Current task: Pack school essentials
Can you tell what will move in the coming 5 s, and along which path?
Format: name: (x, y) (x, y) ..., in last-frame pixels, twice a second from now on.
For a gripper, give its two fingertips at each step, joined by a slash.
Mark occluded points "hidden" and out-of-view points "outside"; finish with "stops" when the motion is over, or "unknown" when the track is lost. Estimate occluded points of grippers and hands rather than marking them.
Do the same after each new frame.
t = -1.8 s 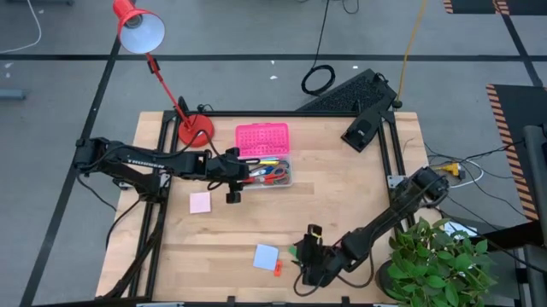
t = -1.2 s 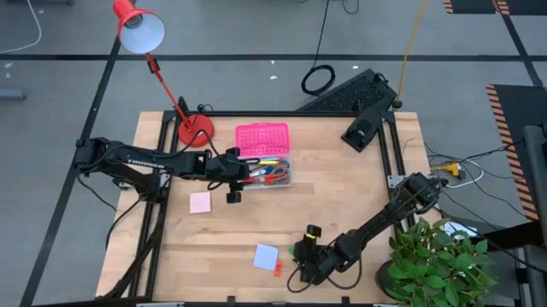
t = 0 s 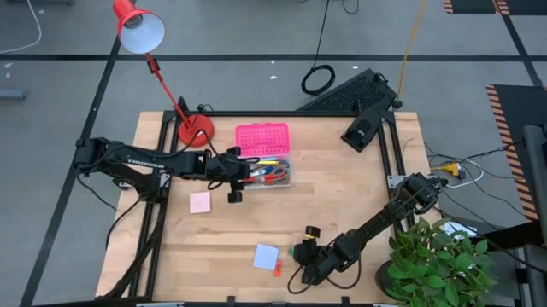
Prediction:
small green eraser: (294, 252) (294, 249) (292, 244) (290, 239) (288, 236) (285, 236) (285, 238) (285, 240) (285, 240) (286, 222) (277, 186)
robot's left gripper: (253, 172)/(253, 181) (254, 172)/(254, 181) (263, 184)/(261, 194) (269, 216)/(266, 223) (278, 229)/(274, 235) (283, 233)/(280, 238) (284, 236)/(280, 241) (282, 240)/(281, 241) (283, 241)/(282, 242) (285, 228)/(284, 229) (280, 188)/(280, 190)
robot's right gripper: (296, 255)/(296, 249) (295, 254)/(295, 248) (292, 238)/(292, 232) (294, 227)/(294, 221) (289, 240)/(289, 233) (286, 241)/(286, 234) (285, 243)/(284, 237) (285, 245)/(284, 238) (285, 244)/(283, 234) (295, 237)/(295, 214) (310, 232)/(313, 210)

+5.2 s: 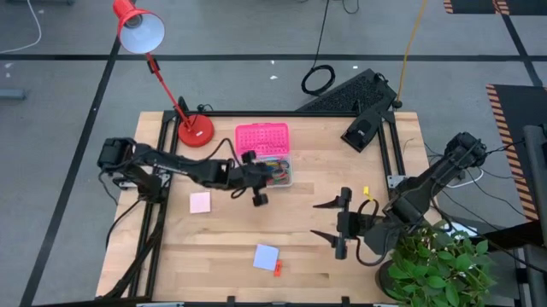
small green eraser: (270, 169) hidden hidden hidden (242, 182) stops
small red-orange eraser: (344, 240) (344, 240) (344, 240) (344, 240) (344, 240) hidden hidden hidden hidden hidden (320, 248)
robot's left gripper: (272, 176)/(273, 178) (254, 172)/(255, 174) (244, 178)/(246, 179) (243, 176)/(247, 181) (248, 176)/(250, 182) (248, 180)/(249, 187) (249, 180)/(250, 186) (249, 180)/(250, 186) (249, 180)/(250, 186) (248, 178)/(250, 185) (254, 195)/(254, 204)
robot's right gripper: (311, 229)/(314, 207) (311, 229)/(313, 207) (307, 222)/(310, 200) (307, 221)/(310, 199) (307, 236)/(309, 214) (325, 258)/(319, 242) (343, 254)/(335, 241) (348, 248)/(340, 236) (348, 243)/(343, 236) (345, 243)/(342, 239) (337, 249)/(335, 244)

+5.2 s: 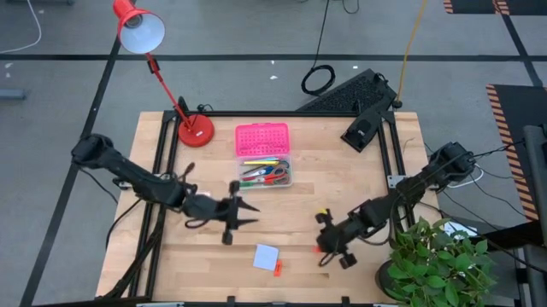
small red-orange eraser: (320, 248) (303, 234) (297, 232) (295, 235) (295, 237) (290, 231) (283, 219) (276, 207) (264, 185) hidden hidden
robot's left gripper: (260, 210)/(259, 219) (265, 222)/(262, 237) (287, 234)/(282, 244) (294, 230)/(290, 237) (294, 234)/(292, 236) (294, 235)/(293, 237) (293, 235)/(292, 236) (282, 217)/(281, 218) (261, 185)/(260, 186) (258, 179)/(257, 180) (254, 179)/(252, 182)
robot's right gripper: (322, 252)/(319, 247) (299, 235)/(298, 230) (297, 235)/(297, 230) (295, 239)/(294, 234) (295, 241)/(293, 236) (294, 240)/(293, 235) (294, 236)/(291, 221) (309, 223)/(309, 205) stops

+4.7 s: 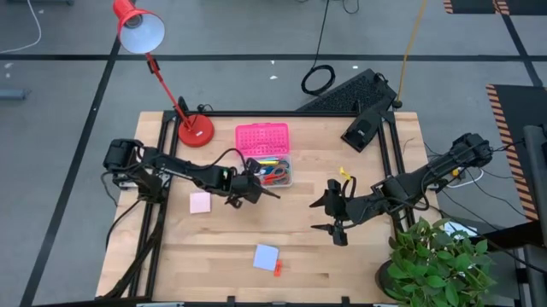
robot's left gripper: (256, 181)/(256, 182) (251, 175)/(248, 180) (248, 175)/(244, 183) (249, 175)/(247, 185) (250, 176)/(250, 185) (248, 180)/(248, 181) (249, 181)/(249, 182) (245, 178)/(245, 178) (249, 183)/(249, 184) stops

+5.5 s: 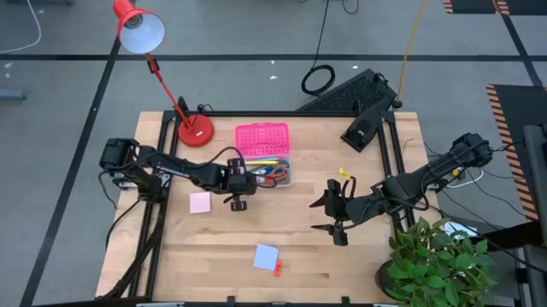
robot's left gripper: (247, 184)/(247, 184) (245, 178)/(245, 179) (255, 201)/(255, 201) (251, 232)/(251, 233) stops
robot's right gripper: (311, 226)/(310, 207) (311, 226)/(310, 208) (303, 239)/(301, 221) (283, 272)/(273, 256) (282, 281)/(272, 270) (281, 276)/(274, 269) (284, 269)/(278, 262) (286, 270)/(281, 264) (282, 272)/(276, 261) (279, 273)/(273, 264) (278, 269)/(275, 265)

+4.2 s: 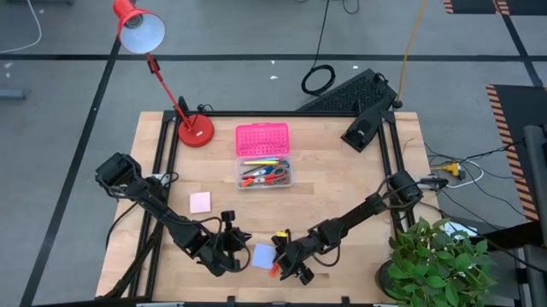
orange pencil sharpener: (274, 269) (275, 271) (274, 262) (268, 238) (261, 214) (255, 184) (251, 173) (249, 177) stops
robot's left gripper: (252, 235)/(252, 236) (252, 235)/(252, 236) (252, 235)/(252, 236) (252, 235)/(252, 236) (237, 225)/(237, 226) (225, 218)/(225, 219) (226, 208)/(226, 210) (229, 201)/(229, 202) (230, 198)/(230, 200) (225, 198)/(225, 199) (208, 193)/(212, 200)
robot's right gripper: (280, 274)/(273, 263) (279, 271)/(274, 264) (278, 269)/(275, 264) (277, 267)/(274, 263) (265, 230)/(264, 225) (255, 180)/(255, 176) (251, 172)/(251, 167) (250, 179)/(250, 174) (250, 178)/(250, 169) (259, 181)/(259, 171) (288, 179)/(289, 168)

